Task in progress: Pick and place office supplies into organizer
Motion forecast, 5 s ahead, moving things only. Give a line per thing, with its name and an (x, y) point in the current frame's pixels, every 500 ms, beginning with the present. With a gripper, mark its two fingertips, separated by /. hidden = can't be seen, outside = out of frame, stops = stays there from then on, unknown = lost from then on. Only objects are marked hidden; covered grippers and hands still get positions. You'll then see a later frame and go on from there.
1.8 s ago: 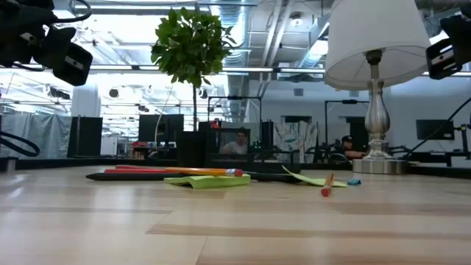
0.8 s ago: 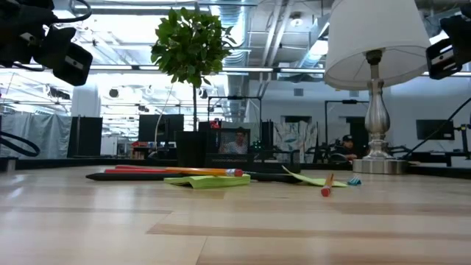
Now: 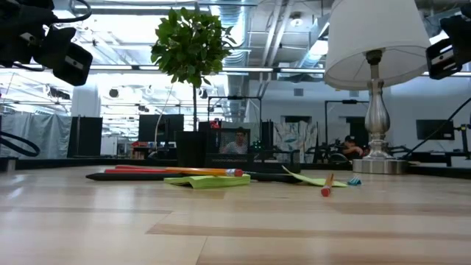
robot's left gripper: (71, 33)/(51, 20) (77, 35)/(58, 23) (83, 36)/(66, 25) (91, 37)/(77, 27) (94, 36)/(80, 26) (99, 38)/(87, 27) (92, 40)/(78, 29) (105, 42)/(95, 33) (129, 44)/(117, 39) (184, 46)/(169, 42) (228, 89)/(212, 86)
robot's right gripper: (466, 11)/(445, 24) (466, 11)/(445, 24) (465, 11)/(445, 24) (466, 11)/(445, 24) (466, 11)/(445, 24) (466, 10)/(445, 23) outside/(442, 2) (462, 12)/(443, 26) stops

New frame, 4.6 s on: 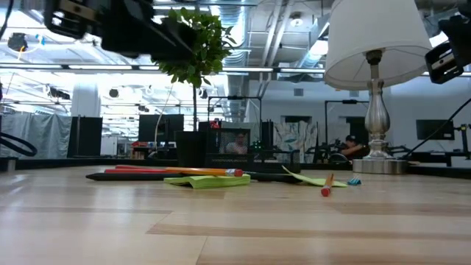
robot's left gripper: (192, 58)/(177, 54) (237, 104)/(221, 102) (248, 123)/(233, 122) (242, 149)/(227, 150) (243, 146)/(227, 147) (242, 159)/(227, 161) (241, 169)/(226, 173) stops

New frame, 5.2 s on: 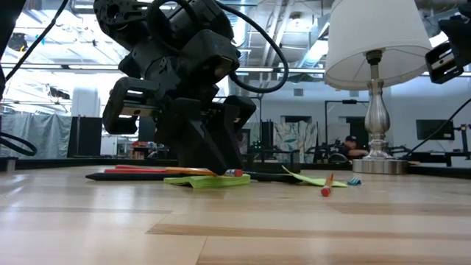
orange pencil with red eraser: (202, 172) (202, 172) (202, 172) (202, 172) (202, 172) (202, 172) (202, 172) (195, 171) (192, 162) (201, 119) (237, 40)
robot's left gripper: (240, 170)/(225, 173) (240, 170)/(225, 173) (240, 172)/(225, 175) (239, 172)/(224, 175) (242, 186)/(226, 190) (245, 192)/(229, 196) (246, 191)/(231, 195) (238, 193)/(236, 194) (236, 188)/(235, 188) (255, 115)/(253, 115) outside

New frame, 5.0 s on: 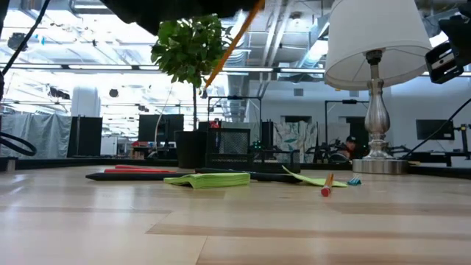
orange pencil with red eraser: (237, 40) (247, 32) (249, 53) (247, 82) (244, 90) (242, 107) (241, 111) (239, 112) (238, 118) (235, 141) (235, 141)
robot's left gripper: outside outside (281, 7)/(281, 7) (276, 42)/(276, 42) (272, 54)/(272, 54) (269, 74)/(269, 74) (267, 78)/(268, 78) (258, 83)/(259, 83) (258, 83)/(260, 83) (260, 82)/(261, 82) (266, 78)/(268, 78)

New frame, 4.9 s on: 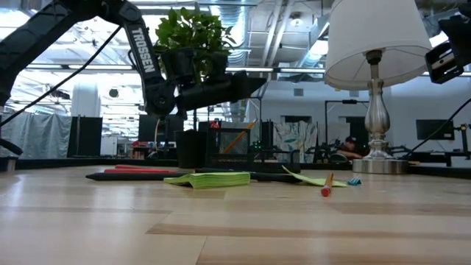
robot's left gripper: (265, 79)/(266, 79) (276, 69)/(278, 68) (298, 35)/(299, 33) (286, 60)/(285, 56) (260, 96)/(258, 94) (239, 57)/(241, 55) (172, 6)/(172, 0) outside outside outside outside
robot's right gripper: (463, 11)/(443, 25) (463, 11)/(443, 25) (463, 11)/(443, 25) (463, 11)/(443, 25) (463, 11)/(443, 25) (463, 11)/(443, 25) (463, 11)/(443, 25) outside/(434, 3) outside (380, 34)/(377, 42) (376, 66)/(372, 72)

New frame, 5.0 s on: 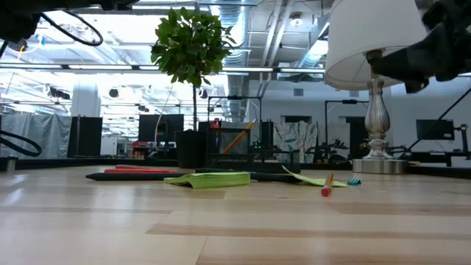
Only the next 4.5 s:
robot's right gripper: (376, 66)/(372, 72) (379, 72)/(376, 84) (365, 92)/(353, 93) (377, 113)/(356, 115) (369, 163)/(345, 161) (353, 154)/(329, 151) (348, 175)/(323, 172) (344, 180)/(320, 177) (338, 176)/(315, 173) (345, 169)/(322, 167)

